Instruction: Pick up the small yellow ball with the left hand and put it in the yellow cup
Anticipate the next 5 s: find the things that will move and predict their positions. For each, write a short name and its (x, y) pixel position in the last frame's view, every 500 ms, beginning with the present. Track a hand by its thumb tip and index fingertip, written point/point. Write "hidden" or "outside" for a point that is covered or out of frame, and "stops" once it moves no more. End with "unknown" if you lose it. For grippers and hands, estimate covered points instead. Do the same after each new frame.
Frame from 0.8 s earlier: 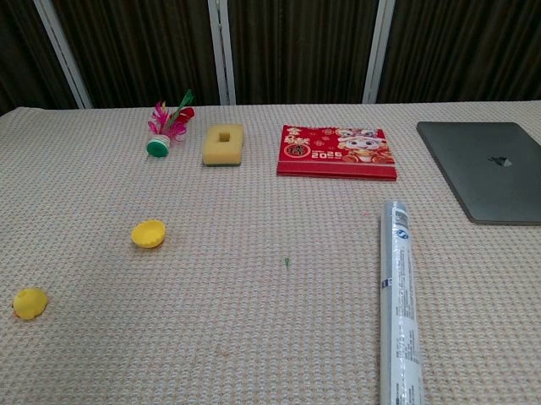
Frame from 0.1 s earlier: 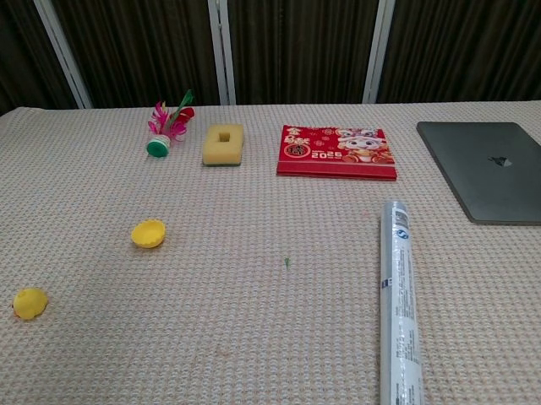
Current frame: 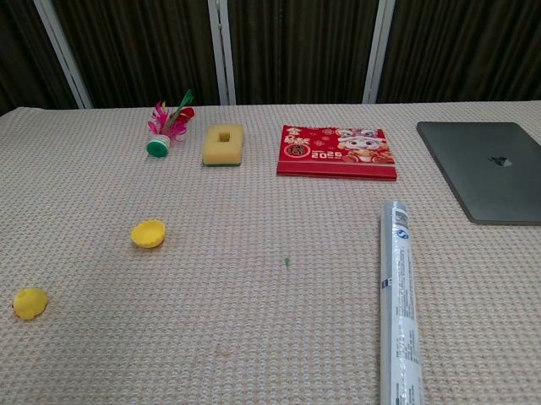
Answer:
small yellow ball: (30, 304) (30, 304) (30, 304) (30, 304) (30, 304) (30, 304) (30, 304) (28, 304) (29, 288) (50, 242) (87, 226)
left robot hand: outside outside outside (4, 302)/(48, 252) (9, 314)/(49, 268) (0, 323)/(30, 283) (7, 324)/(37, 287) (15, 319)/(40, 290) (20, 302)/(41, 274) (43, 254)/(60, 229) (82, 238)/(95, 214)

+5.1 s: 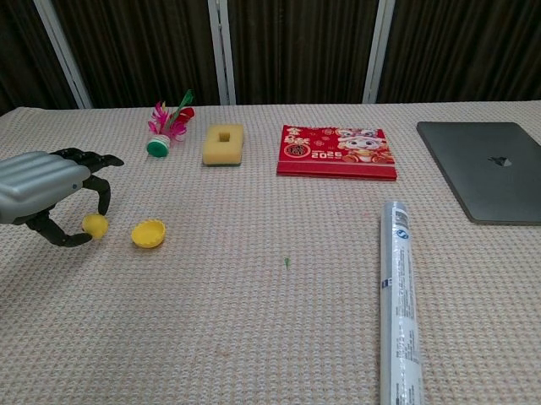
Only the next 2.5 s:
small yellow ball: (95, 225) (108, 216) (138, 220) (140, 228) (146, 230) (148, 230)
left robot hand: (90, 237)/(102, 213) (103, 228)/(116, 204) (132, 232)/(145, 208) (134, 240)/(147, 216) (128, 244)/(151, 209) (82, 222)/(125, 167)

